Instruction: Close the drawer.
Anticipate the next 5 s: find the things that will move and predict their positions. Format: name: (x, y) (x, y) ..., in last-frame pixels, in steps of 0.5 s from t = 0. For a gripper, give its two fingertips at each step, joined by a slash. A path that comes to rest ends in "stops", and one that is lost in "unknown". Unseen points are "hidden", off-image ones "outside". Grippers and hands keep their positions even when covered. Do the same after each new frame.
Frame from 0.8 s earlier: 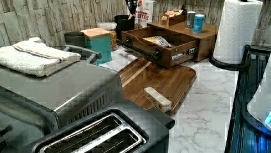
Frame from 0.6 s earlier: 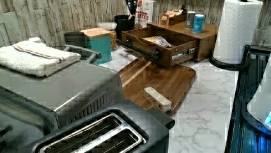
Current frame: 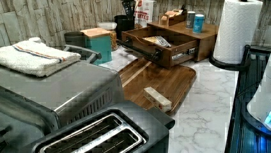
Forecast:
wooden drawer with black handle: (158, 45) (158, 45) (158, 45) (158, 45) (158, 45) (160, 45) (166, 43) (172, 42) (178, 40) (180, 40) (181, 39)
black robot gripper: (128, 19)/(130, 19) (125, 36)/(127, 35) (122, 46)/(124, 45) (118, 49)/(120, 48) (117, 49)/(119, 49) (122, 52)/(124, 51) (132, 50)/(134, 49) (142, 48)/(144, 47) (152, 46)/(154, 46) (154, 45)/(156, 45) (157, 44)/(159, 44)

